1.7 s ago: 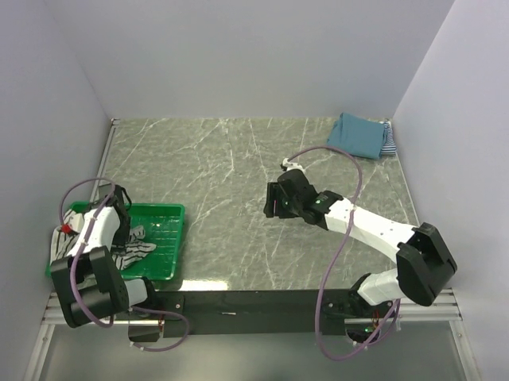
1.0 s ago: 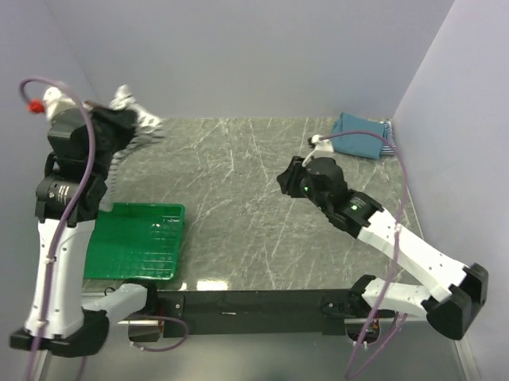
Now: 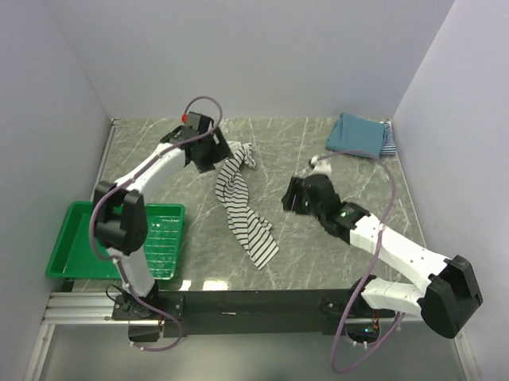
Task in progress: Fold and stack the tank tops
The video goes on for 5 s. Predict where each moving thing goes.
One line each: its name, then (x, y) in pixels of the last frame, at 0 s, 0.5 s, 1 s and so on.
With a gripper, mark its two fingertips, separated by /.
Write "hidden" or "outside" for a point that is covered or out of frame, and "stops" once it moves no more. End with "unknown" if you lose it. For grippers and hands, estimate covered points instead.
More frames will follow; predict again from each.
black and white striped tank top: (242, 203) (241, 203) (241, 203) (241, 202) (241, 197) (242, 193) (255, 164) (250, 167) (246, 133) (265, 101) (271, 175)
robot's left gripper: (215, 166)/(233, 156) (233, 235)/(244, 230) (245, 263)/(257, 257) (252, 264)/(260, 260) (253, 261)/(253, 261) (234, 232)/(234, 232) (182, 121)/(182, 121) (177, 97)/(177, 97) (196, 48)/(196, 48) (193, 67)/(193, 67) (225, 234)/(225, 234)
robot's right gripper: (282, 199)/(297, 201) (272, 232)/(281, 232) (269, 228)/(277, 228) (270, 224)/(277, 224) (265, 224)/(273, 224) (274, 218)/(274, 218) (341, 119)/(341, 119) (370, 110)/(370, 110) (321, 70)/(321, 70) (343, 74)/(343, 74) (327, 225)/(327, 225)

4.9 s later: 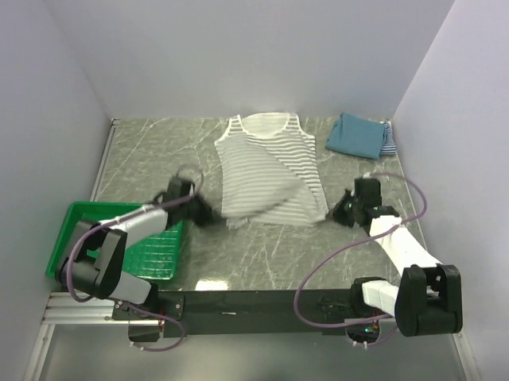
black and white striped tank top: (270, 173) (273, 185) (275, 195) (275, 195) (275, 195) (275, 196) (275, 196) (275, 197) (270, 197) (260, 196) (260, 195)
robot's left gripper: (226, 218)/(226, 218) (225, 236)/(229, 232) (211, 212)/(222, 203) (209, 177)/(216, 172) (212, 174)/(213, 173) (211, 170)/(211, 170) (205, 170)/(210, 166) (209, 171)/(213, 168) (210, 168)/(210, 168) (190, 164)/(190, 164) (215, 145)/(215, 145)
robot's right gripper: (327, 215)/(327, 215) (331, 221)/(338, 226) (316, 214)/(323, 217) (239, 230)/(244, 230) (221, 250)/(227, 249) (225, 258)/(227, 257) (228, 261)/(228, 261) (230, 255)/(230, 255) (231, 258)/(231, 258) (209, 253)/(209, 253) (236, 250)/(236, 250)

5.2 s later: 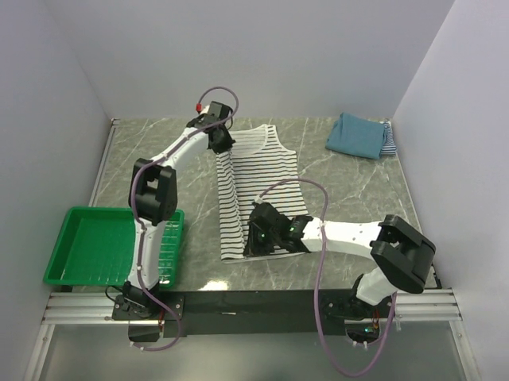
robot's left gripper: (228, 149)/(228, 149) (233, 156)/(234, 155) (232, 155)/(240, 151) (230, 160)/(230, 160) (224, 163)/(225, 163) (220, 153)/(228, 149) (252, 169)/(261, 166) (264, 207)/(273, 205) (270, 217)/(279, 215) (286, 243)/(295, 244) (289, 271)/(299, 274)
robot's right gripper: (244, 254)/(244, 254) (251, 257)/(251, 257) (254, 252)/(261, 253) (245, 245)/(247, 245) (217, 263)/(217, 263) (229, 218)/(234, 218) (296, 158)/(302, 161) (291, 151)/(297, 155) (293, 157)/(294, 157) (306, 173)/(306, 173) (311, 170)/(311, 170)

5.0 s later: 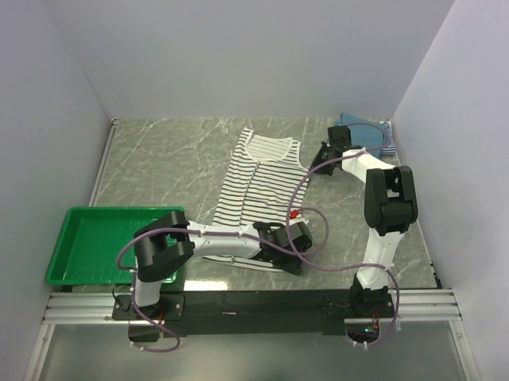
robot's left gripper: (290, 270)/(300, 273) (294, 264)/(304, 268) (297, 269)/(297, 269) (296, 271)/(296, 271) (274, 264)/(274, 264) (253, 262)/(253, 262) (244, 262)/(244, 262) (238, 262)/(241, 262) (244, 249)/(248, 249) (257, 253)/(257, 253) (262, 259)/(262, 259)
robot's right gripper: (311, 170)/(311, 170) (311, 170)/(311, 170) (313, 169)/(313, 169) (321, 170)/(321, 170) (310, 160)/(310, 160) (280, 156)/(280, 156) (274, 157)/(274, 157) (271, 155)/(274, 156) (273, 154)/(278, 156) (278, 171)/(280, 172) (284, 167)/(287, 169)

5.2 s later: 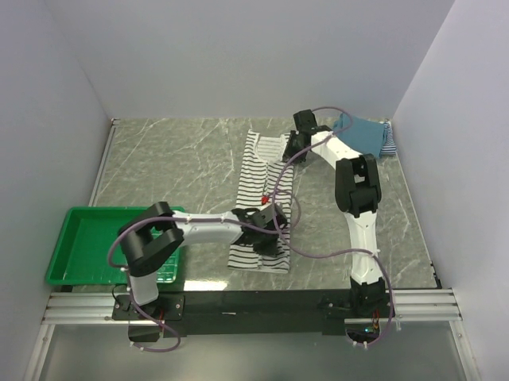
black and white striped tank top: (264, 204) (270, 196) (270, 196) (270, 195) (270, 195) (270, 195) (270, 195) (270, 195) (270, 195) stops
robot's left gripper: (275, 255)/(275, 255) (287, 239)/(287, 239) (281, 235)/(281, 235) (270, 249)/(270, 249) (269, 250)/(269, 250) (263, 248)/(263, 248) (237, 251)/(249, 248) (238, 258)/(249, 254) (242, 258)/(248, 255) (244, 258)/(244, 258) (237, 272)/(237, 272)
robot's right gripper: (284, 161)/(288, 163) (290, 138)/(299, 142) (293, 190)/(299, 193) (284, 209)/(288, 211) (285, 207)/(290, 210) (288, 206)/(294, 209) (302, 235)/(309, 238) (294, 248)/(301, 252) (293, 252)/(300, 256) (297, 258)/(297, 258) (299, 271)/(299, 271)

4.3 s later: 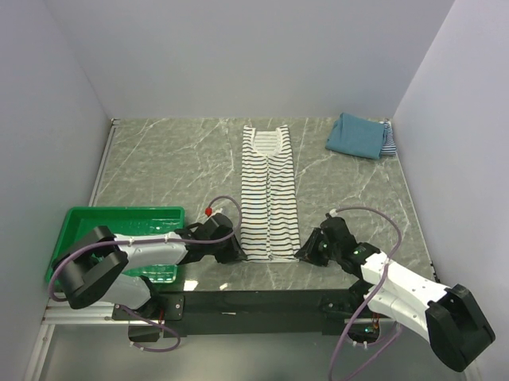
black and white striped tank top: (270, 195) (267, 193) (265, 191) (264, 186) (263, 181) (263, 181) (263, 181) (263, 181) (262, 186) (258, 199) (254, 212)
robot's left gripper: (244, 258)/(246, 257) (239, 271)/(239, 271) (238, 247)/(238, 247) (242, 195)/(242, 195) (237, 178)/(241, 175) (226, 175)/(237, 167) (229, 223)/(242, 214) (232, 221)/(241, 214) (236, 221)/(242, 216) (239, 220)/(239, 220) (236, 255)/(236, 255)
robot's right gripper: (296, 257)/(298, 258) (299, 270)/(299, 270) (291, 247)/(291, 247) (287, 201)/(287, 201) (282, 177)/(287, 179) (288, 174)/(297, 178) (289, 216)/(298, 219) (288, 215)/(297, 219) (288, 219)/(293, 221) (290, 221)/(290, 221) (286, 252)/(286, 252)

